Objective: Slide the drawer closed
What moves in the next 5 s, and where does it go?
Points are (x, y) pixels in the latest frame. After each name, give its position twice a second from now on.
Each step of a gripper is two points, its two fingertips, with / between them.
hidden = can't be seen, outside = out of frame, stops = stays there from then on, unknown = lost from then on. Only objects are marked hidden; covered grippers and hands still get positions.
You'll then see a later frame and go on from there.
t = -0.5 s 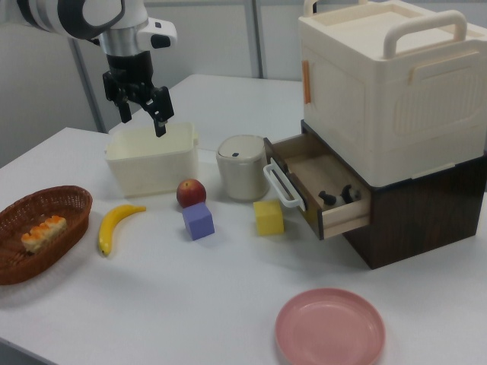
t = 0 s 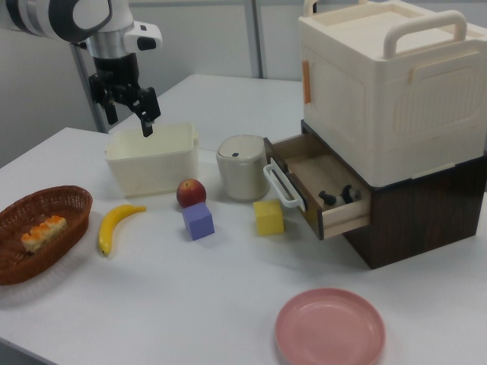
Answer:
wooden drawer with white handle: (329, 178) (329, 178) (329, 178) (329, 178) (329, 178) (329, 178) (329, 178) (331, 177) (334, 176) (343, 173) (352, 170)
gripper: (147, 135)/(115, 124) (148, 135)/(116, 124) (143, 137)/(136, 135) (191, 171)/(186, 168) (220, 190)/(215, 186) (242, 193)/(238, 189) (264, 195)/(260, 191) (271, 196)/(267, 192) (275, 197)/(271, 192) (285, 195)/(281, 191) (297, 191)/(293, 186)

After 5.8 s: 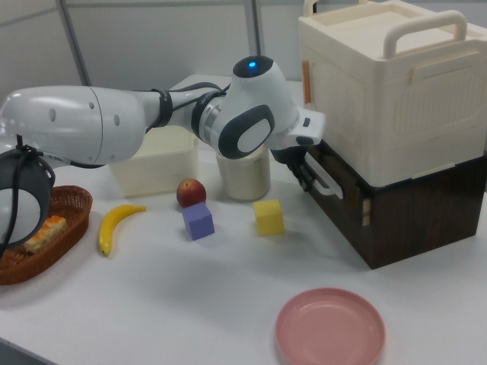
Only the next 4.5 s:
gripper: (309, 188)/(305, 183) (317, 181)/(313, 176) (313, 180)/(309, 175) (259, 175)/(255, 172) (206, 145)/(201, 142) (175, 128)/(166, 126) (179, 123)/(146, 116) (179, 129)/(147, 122) (182, 129)/(152, 121) (180, 132)/(151, 123)

